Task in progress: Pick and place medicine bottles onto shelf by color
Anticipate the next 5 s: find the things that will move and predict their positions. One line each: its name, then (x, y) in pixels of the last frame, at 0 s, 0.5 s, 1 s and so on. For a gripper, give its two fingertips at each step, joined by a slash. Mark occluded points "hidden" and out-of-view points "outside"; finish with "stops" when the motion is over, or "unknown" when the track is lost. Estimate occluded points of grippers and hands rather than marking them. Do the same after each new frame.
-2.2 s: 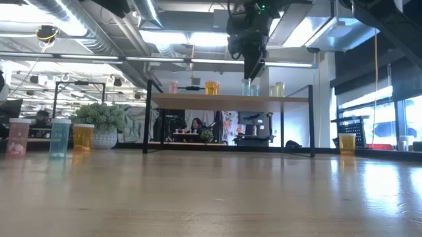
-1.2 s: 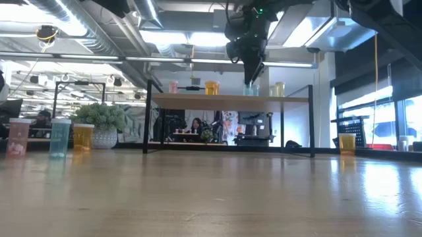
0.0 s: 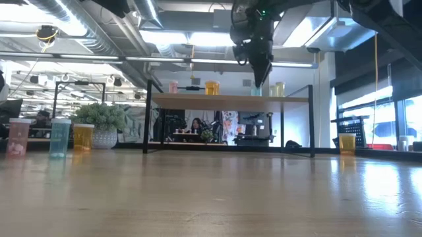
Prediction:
robot's left gripper: (127, 16)/(131, 12) (127, 16)/(131, 12) (127, 16)/(131, 12) (127, 16)/(131, 12) (127, 16)/(131, 12) (127, 16)/(131, 12) (126, 16)/(130, 12) (108, 25)/(112, 20) (86, 27)/(91, 21) (70, 27)/(76, 21) (30, 47)/(42, 43)
robot's right gripper: (258, 88)/(259, 90) (258, 88)/(259, 90) (258, 89)/(260, 91) (259, 89)/(261, 91) (258, 87)/(260, 90) (253, 75)/(256, 78) (258, 48)/(261, 52) (257, 13)/(259, 21) outside/(255, 2) outside outside

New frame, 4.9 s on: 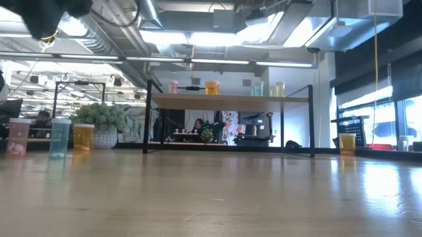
robot's left gripper: (37, 37)/(48, 33) (31, 68)/(39, 63) (16, 92)/(21, 90) (16, 93)/(20, 91) (17, 93)/(21, 91) (28, 95)/(33, 93) (25, 106)/(25, 103) (23, 121)/(17, 121) (25, 126)/(20, 126) (23, 126)/(18, 125) (20, 126)/(17, 125)

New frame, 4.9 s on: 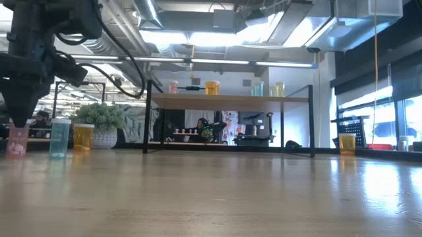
pink pill bottle: (18, 138) (23, 117) (28, 96) (57, 61) (108, 25) (149, 31) (167, 54) (167, 74) (168, 77) stops
robot's left gripper: (21, 126)/(18, 125) (18, 126)/(15, 125) (26, 101)/(24, 99) (52, 48)/(51, 41) (108, 15)/(108, 7) (156, 18)/(157, 12) (168, 51)/(169, 47) (167, 70)/(169, 68) (167, 72)/(168, 70) stops

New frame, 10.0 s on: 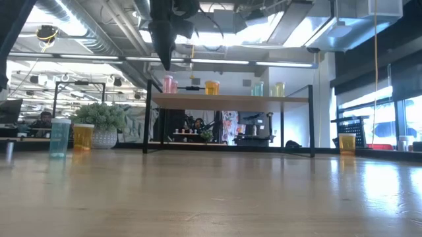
robot's left gripper: (169, 70)/(168, 69) (178, 43)/(178, 41) (158, 9)/(158, 3) outside outside outside outside outside (155, 7)/(159, 2) (158, 15)/(161, 14) (159, 15)/(160, 14)
robot's right gripper: outside outside outside outside outside outside (304, 5)/(313, 9) (324, 61)/(336, 61) (321, 86)/(335, 87) (320, 87)/(335, 87) (308, 84)/(321, 86)

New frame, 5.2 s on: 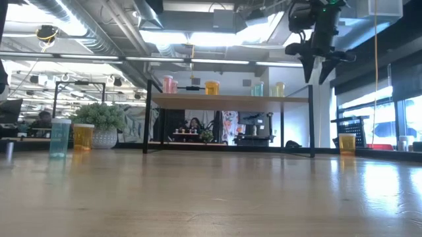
robot's left gripper: (161, 14)/(164, 13) (165, 13)/(168, 12) (165, 13)/(168, 12) (166, 15)/(170, 14) (167, 15)/(170, 14) (167, 15)/(170, 14) (170, 14)/(172, 12) (174, 11)/(175, 7) stops
robot's right gripper: (306, 83)/(319, 85) (308, 84)/(317, 84) (309, 86)/(318, 86) (325, 101)/(336, 98) (330, 106)/(337, 102) (329, 107)/(336, 104) (329, 107)/(336, 104) (328, 107)/(335, 104) (326, 107)/(333, 105) (321, 107)/(330, 107) (320, 107)/(333, 106)

